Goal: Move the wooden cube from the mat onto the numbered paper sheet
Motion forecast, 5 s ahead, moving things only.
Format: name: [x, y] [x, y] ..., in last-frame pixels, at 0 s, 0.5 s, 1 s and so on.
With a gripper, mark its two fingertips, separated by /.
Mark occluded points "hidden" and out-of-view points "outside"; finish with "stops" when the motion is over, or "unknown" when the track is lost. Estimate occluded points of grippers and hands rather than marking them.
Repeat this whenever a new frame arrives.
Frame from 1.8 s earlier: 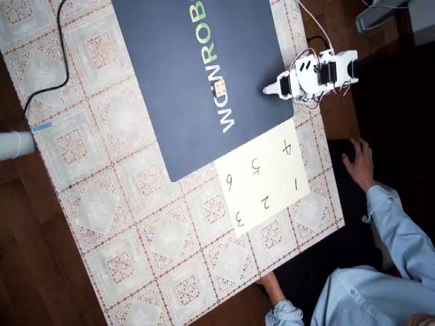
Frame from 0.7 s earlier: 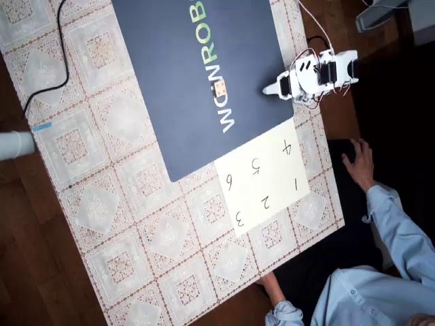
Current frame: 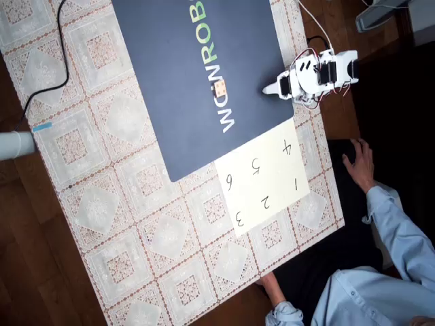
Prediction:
wooden die cube: [219, 88] [219, 88] [219, 88] [219, 88] hidden hidden [247, 139] [271, 149] [286, 149] [289, 145] [286, 149]
gripper: [263, 90]/[263, 90] [259, 74]/[259, 74] [237, 67]/[228, 64] [226, 85]/[217, 85] [224, 87]/[213, 86] [227, 89]/[221, 91] [247, 135]/[243, 139] [273, 156]/[271, 161] [287, 150]/[286, 157] [290, 144]/[289, 152] [287, 145]/[286, 155]

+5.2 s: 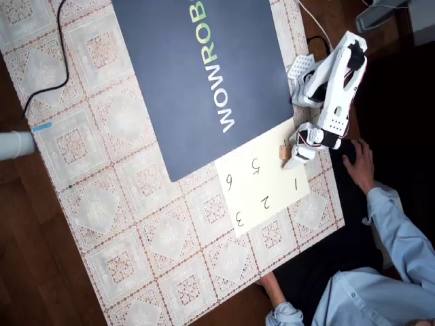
gripper: [288, 146]/[284, 164] [286, 147]/[285, 149] [266, 98]/[266, 98] [263, 84]/[263, 84] [263, 74]/[263, 74] [262, 80]/[262, 80] [262, 83]/[262, 83] [262, 92]/[262, 92] [264, 102]/[264, 102] [263, 99]/[263, 99] [263, 98]/[263, 98]

